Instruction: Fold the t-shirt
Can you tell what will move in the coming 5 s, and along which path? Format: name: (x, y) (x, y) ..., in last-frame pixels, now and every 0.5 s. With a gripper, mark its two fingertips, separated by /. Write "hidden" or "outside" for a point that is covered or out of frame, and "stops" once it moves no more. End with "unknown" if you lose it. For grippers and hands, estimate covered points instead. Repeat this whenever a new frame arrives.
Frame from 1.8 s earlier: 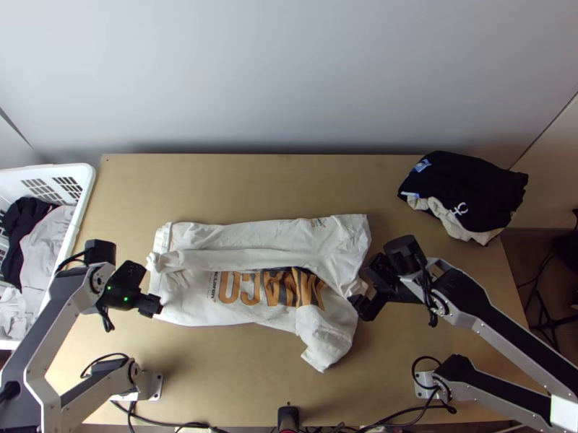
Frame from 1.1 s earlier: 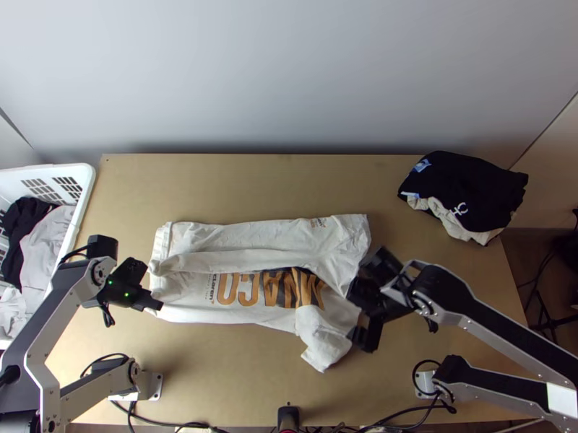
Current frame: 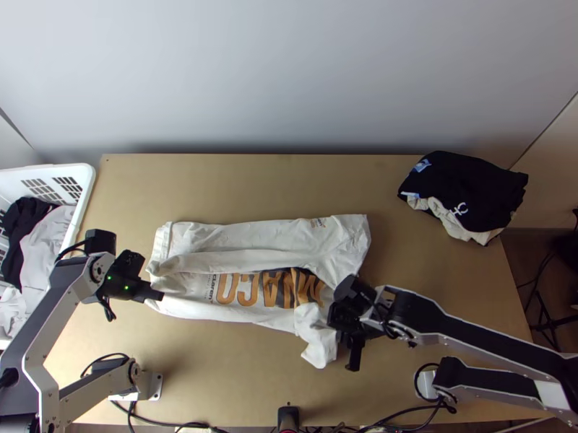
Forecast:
white printed t-shirt: (266, 278) (263, 270) (259, 260) (257, 251) (256, 239) (258, 237) (259, 239) (261, 241) stops
robot's left gripper: (150, 294)/(150, 294) (145, 281)/(145, 281) (142, 263)/(142, 263) (144, 230)/(144, 230) (152, 206)/(152, 206) (165, 208)/(165, 208) (155, 209)/(180, 210) (146, 228)/(172, 229) (151, 235)/(176, 236) (162, 238)/(182, 239) (175, 247)/(181, 247)
robot's right gripper: (335, 335)/(335, 335) (346, 287)/(346, 286) (353, 253)/(353, 253) (359, 232)/(359, 232) (355, 213)/(356, 212) (347, 217)/(357, 209) (344, 215)/(367, 202) (340, 201)/(366, 185) (315, 225)/(340, 205) (303, 252)/(324, 230) (295, 254)/(315, 232)

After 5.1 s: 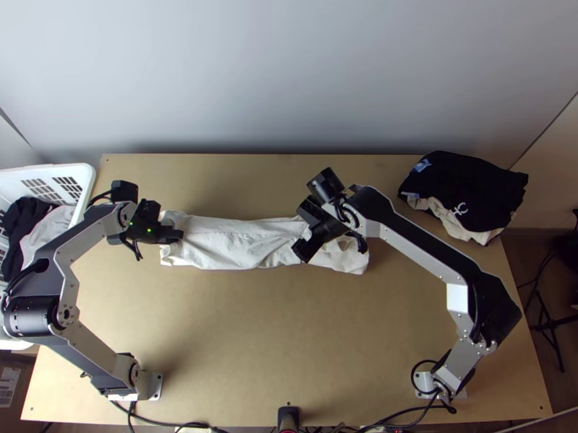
white printed t-shirt: (265, 242) (266, 242) (266, 235) (278, 233) (298, 235) (318, 236) (320, 240) stops
robot's left gripper: (177, 248)/(179, 248) (177, 235)/(179, 235) (183, 215)/(185, 215) (214, 206)/(216, 206) (272, 197)/(274, 197) (325, 217)/(327, 218) (343, 234)/(353, 240) (296, 215)/(315, 226) (279, 235)/(297, 247) (278, 242)/(296, 253) (270, 244)/(289, 255)
robot's right gripper: (293, 253)/(314, 231) (289, 258)/(309, 236) (295, 265)/(313, 245) (307, 240)/(329, 221) (350, 228)/(376, 214) (367, 240)/(394, 229) (373, 248)/(400, 237) (342, 229)/(368, 215) (342, 251)/(365, 238) (357, 249)/(382, 236) (343, 259)/(366, 246)

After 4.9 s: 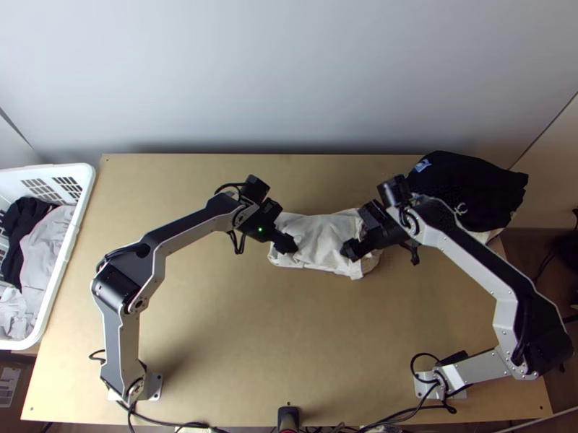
white printed t-shirt: (323, 243) (322, 243) (322, 243) (322, 243) (323, 242) (323, 242) (325, 238) (349, 198) (416, 161) (524, 124) (493, 165)
robot's left gripper: (274, 244)/(292, 254) (265, 237)/(284, 248) (255, 213)/(276, 225) (234, 212)/(255, 222) (229, 213)/(251, 224) (227, 217)/(249, 228) (220, 216)/(242, 227) (199, 215)/(222, 222) (175, 228)/(199, 233) (164, 246)/(189, 249) (155, 259)/(181, 262)
robot's right gripper: (339, 254)/(362, 240) (349, 244)/(373, 229) (329, 263)/(347, 234) (324, 270)/(335, 239) (327, 273)/(337, 242) (325, 277)/(334, 247) (329, 252)/(330, 249) (348, 200)/(351, 197) (417, 158)/(422, 156) (534, 123)/(539, 122) (493, 160)/(497, 159)

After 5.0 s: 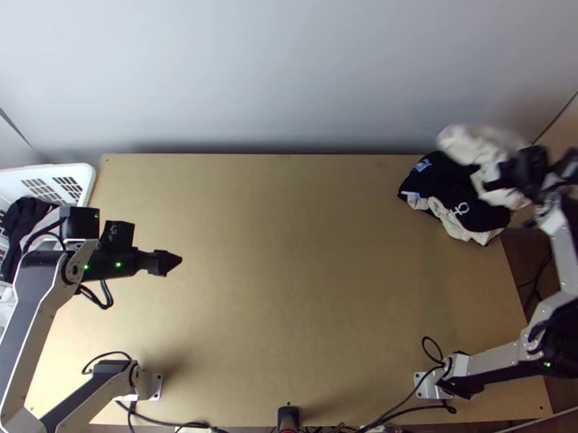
white printed t-shirt: (493, 165) (464, 184) (467, 185) (469, 186) (472, 187) (472, 189) stops
robot's left gripper: (155, 259)/(181, 262) (149, 266)/(176, 267) (149, 270)/(175, 271) (146, 274)/(173, 274) (145, 277)/(172, 276) (145, 277)/(172, 276) (145, 279)/(172, 279) (143, 290)/(170, 291) (142, 284)/(170, 286) (132, 258)/(162, 263) (108, 240)/(145, 247)
robot's right gripper: (493, 160)/(497, 159) (453, 202)/(474, 199) (469, 187)/(502, 184) (456, 151)/(490, 148) (475, 163)/(502, 173) (483, 167)/(500, 175) (471, 153)/(502, 157) (443, 180)/(471, 182) (450, 184)/(479, 187) (467, 141)/(501, 144) (411, 185)/(448, 178)

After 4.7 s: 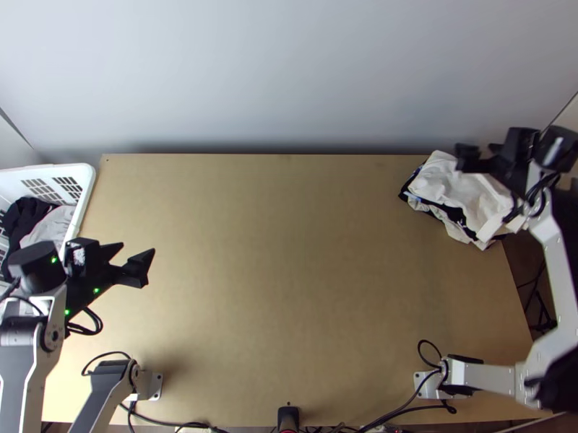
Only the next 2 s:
robot's left gripper: (123, 245)/(156, 252) (106, 248)/(144, 255) (125, 265)/(158, 271) (126, 273)/(159, 278) (122, 275)/(155, 277)
robot's right gripper: (452, 144)/(488, 145) (403, 213)/(441, 207) (413, 247)/(448, 250) (433, 254)/(473, 256) (432, 262)/(467, 269)

